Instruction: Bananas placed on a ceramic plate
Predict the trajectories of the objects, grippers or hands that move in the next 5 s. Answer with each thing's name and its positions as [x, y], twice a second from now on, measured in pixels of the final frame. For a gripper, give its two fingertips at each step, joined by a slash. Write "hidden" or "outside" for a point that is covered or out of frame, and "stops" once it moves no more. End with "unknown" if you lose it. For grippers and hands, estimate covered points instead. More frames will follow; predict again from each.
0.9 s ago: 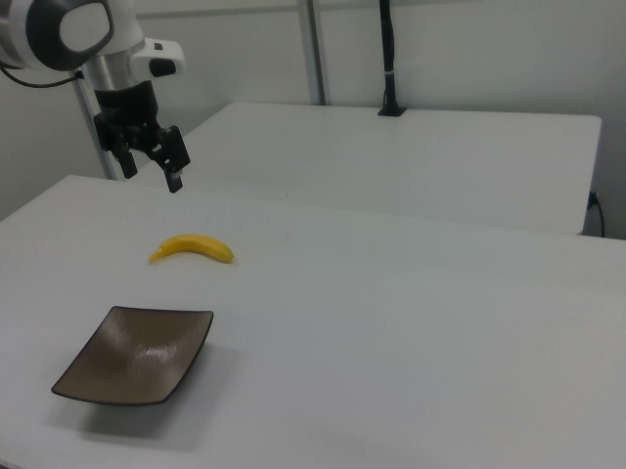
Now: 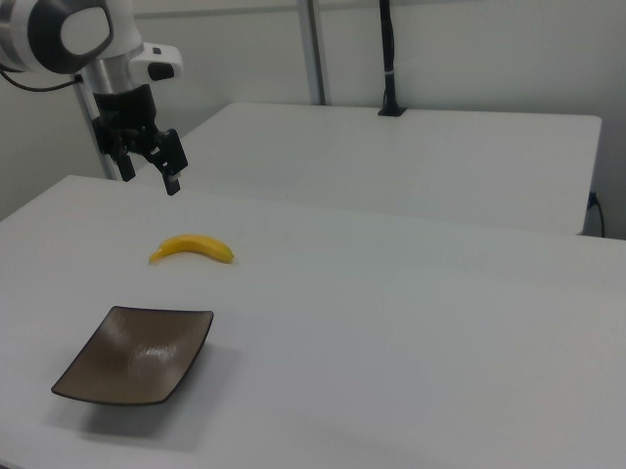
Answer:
gripper: [174, 193]/[133, 180] [185, 183]/[161, 164] [188, 186]/[174, 164] [188, 210]/[180, 188] [195, 218]/[190, 193] [200, 227]/[196, 201] [203, 242]/[199, 215] [203, 254]/[198, 229] [206, 254]/[201, 228] [208, 254]/[204, 236] [209, 252]/[207, 242]

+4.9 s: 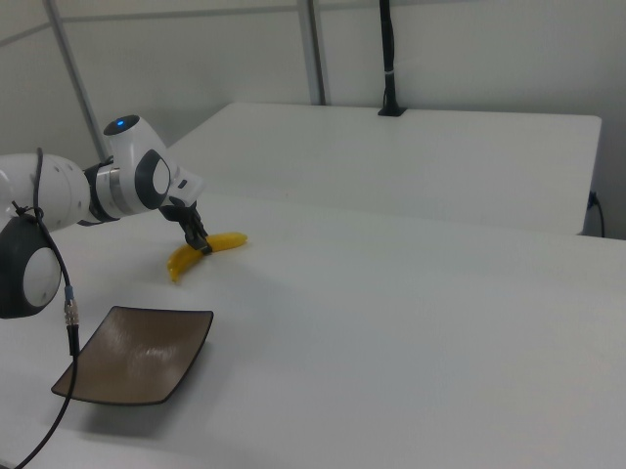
yellow banana: [201, 250] [188, 231] [175, 212] [163, 203] [153, 247] [143, 291] [138, 316] [136, 329] [133, 342] [129, 353] [124, 364]
gripper: [209, 252]/[207, 242] [208, 239]/[206, 229] [199, 205]/[196, 195] [169, 201]/[162, 195] [153, 241]/[141, 239] [144, 292]/[131, 290] [144, 324]/[131, 323] [138, 348]/[126, 349] [137, 349]/[125, 350] [142, 347]/[120, 348] [150, 304]/[118, 305]

